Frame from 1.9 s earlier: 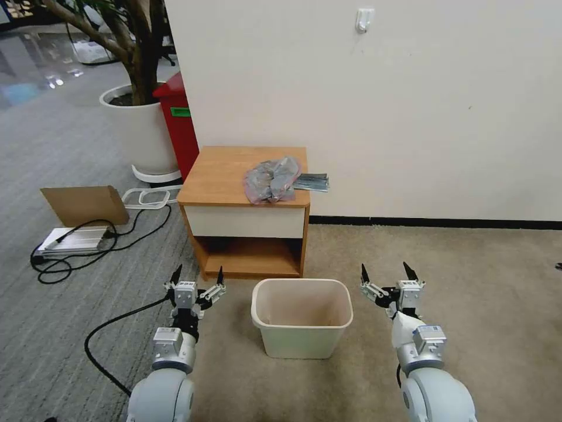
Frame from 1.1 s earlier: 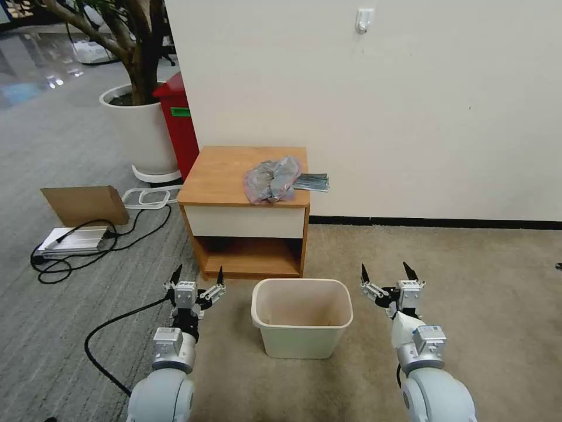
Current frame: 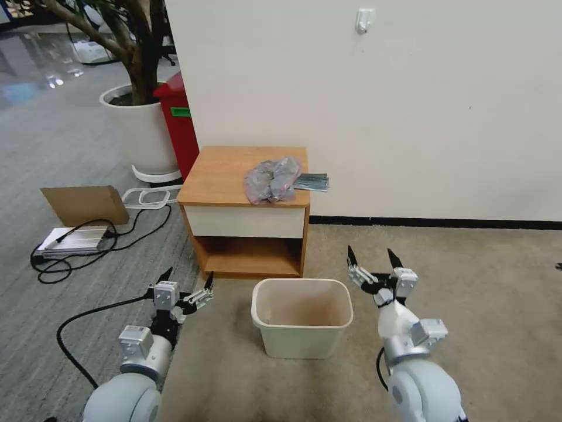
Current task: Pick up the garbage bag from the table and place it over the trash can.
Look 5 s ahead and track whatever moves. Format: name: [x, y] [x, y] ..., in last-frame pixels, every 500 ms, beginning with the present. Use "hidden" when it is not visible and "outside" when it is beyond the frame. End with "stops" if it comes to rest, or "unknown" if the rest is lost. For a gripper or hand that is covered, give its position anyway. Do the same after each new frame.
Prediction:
gray garbage bag: [279, 181] [279, 181] [279, 181] [279, 181] [279, 181] [280, 181] [280, 181] [270, 204] [266, 270] [255, 304] [249, 308]
robot's left gripper: [190, 275] [176, 270] [165, 277] [165, 284] [163, 287] [163, 289] [162, 289] [156, 286] [158, 287] [162, 289] [166, 291]
robot's right gripper: [371, 255] [342, 212] [322, 190] [318, 180] [313, 178] [315, 177] [318, 179] [313, 196] [300, 247] [296, 295] [294, 300]

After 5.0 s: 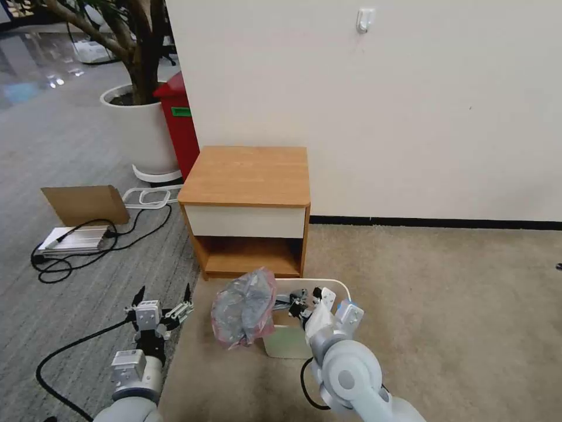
gray garbage bag: [249, 308] [248, 307] [250, 308] [253, 307] [257, 303] [262, 303] [269, 301] [274, 300] [274, 300] [274, 300] [271, 296]
robot's left gripper: [166, 291] [168, 292] [171, 290] [172, 290] [200, 286] [249, 293] [255, 294] [254, 292] [253, 294] stops
robot's right gripper: [294, 300] [292, 301] [293, 301] [300, 302] [309, 298] [318, 300] [334, 292] [364, 277] [379, 285] [379, 287] [380, 289]

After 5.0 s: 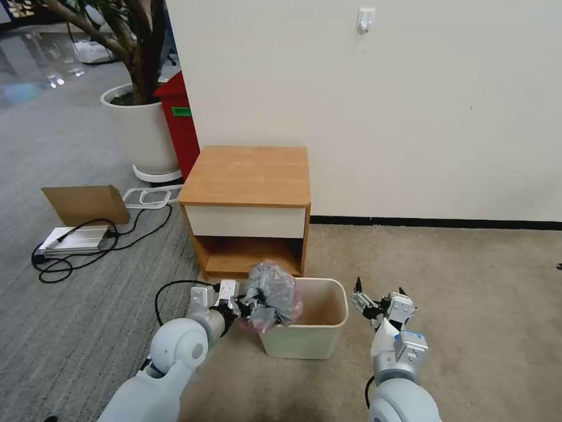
gray garbage bag: [271, 296] [276, 298] [271, 291] [271, 290] [271, 289] [271, 288] [271, 287] [271, 286] [276, 285] [282, 287] [281, 284]
cream plastic trash can: [298, 316] [300, 324] [294, 306] [294, 307] [294, 308] [293, 309] [292, 307] [290, 306] [287, 300] [282, 293] [276, 285]
robot's left gripper: [251, 297] [258, 304] [252, 290] [240, 270] [246, 279] [250, 282] [249, 280] [244, 281] [239, 279] [234, 273] [227, 265]
robot's right gripper: [380, 289] [382, 290] [355, 263] [305, 281] [296, 290] [293, 292] [293, 292] [302, 277] [321, 271] [346, 269] [359, 278]

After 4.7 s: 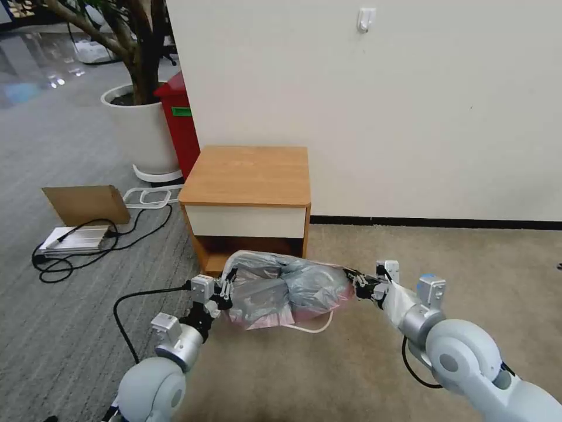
gray garbage bag: [284, 288] [279, 281] [273, 274] [272, 272] [274, 273] [274, 274] [271, 273] [270, 268] [278, 266] [270, 267] [277, 261]
cream plastic trash can: [280, 290] [274, 282] [268, 273] [267, 270] [270, 271] [270, 272] [269, 269] [265, 265] [271, 266] [265, 266] [269, 260]
robot's left gripper: [232, 269] [223, 263] [217, 262] [218, 261] [222, 266] [223, 268] [221, 269] [219, 267] [226, 271] [221, 273] [227, 271]
robot's right gripper: [350, 273] [363, 281] [343, 289] [333, 279] [333, 271] [332, 266] [330, 265] [331, 270] [341, 274] [347, 264] [352, 262]

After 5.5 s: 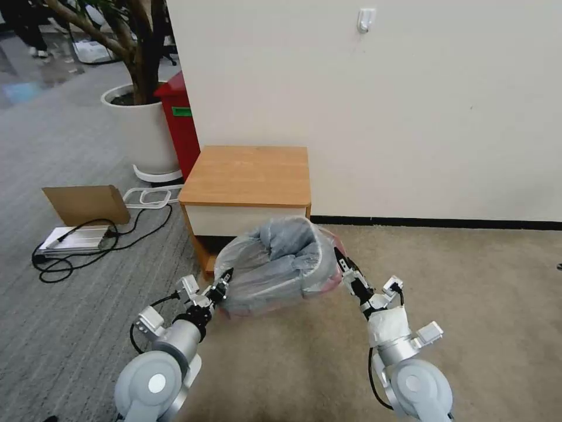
gray garbage bag: [278, 266] [279, 269] [285, 272] [287, 273] [279, 270] [272, 282] [276, 292] [283, 295] [289, 299] [298, 303] [309, 308]
cream plastic trash can: [270, 266] [273, 269] [278, 273] [284, 274] [277, 272] [271, 283] [276, 293] [283, 296] [289, 299] [298, 304] [309, 310]
robot's left gripper: [228, 274] [230, 276] [235, 280] [239, 280] [233, 278] [225, 283] [227, 279] [241, 278] [248, 279] [260, 285] [269, 286]
robot's right gripper: [346, 261] [342, 258] [344, 256] [351, 257] [356, 259] [366, 229] [309, 243] [293, 279] [301, 291] [291, 296] [289, 300]

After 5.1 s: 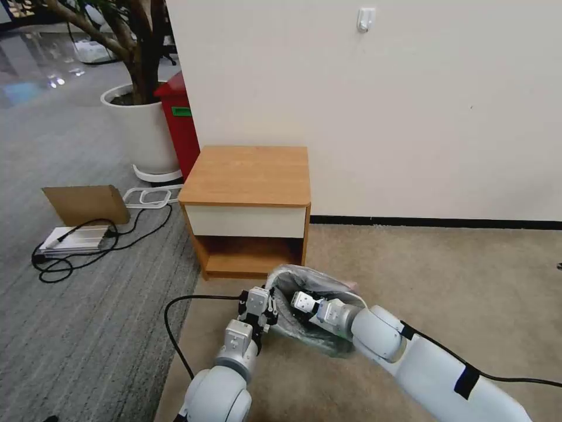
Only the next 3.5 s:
gray garbage bag: [311, 309] [307, 311] [304, 312] [308, 321] stops
cream plastic trash can: [311, 311] [307, 313] [304, 314] [307, 326] [310, 330] stops
robot's left gripper: [270, 286] [265, 286] [255, 295] [261, 311] [262, 318] [259, 307] [219, 278] [219, 278]
robot's right gripper: [290, 300] [293, 299] [312, 289] [328, 267] [329, 273] [342, 270] [376, 276] [376, 277]

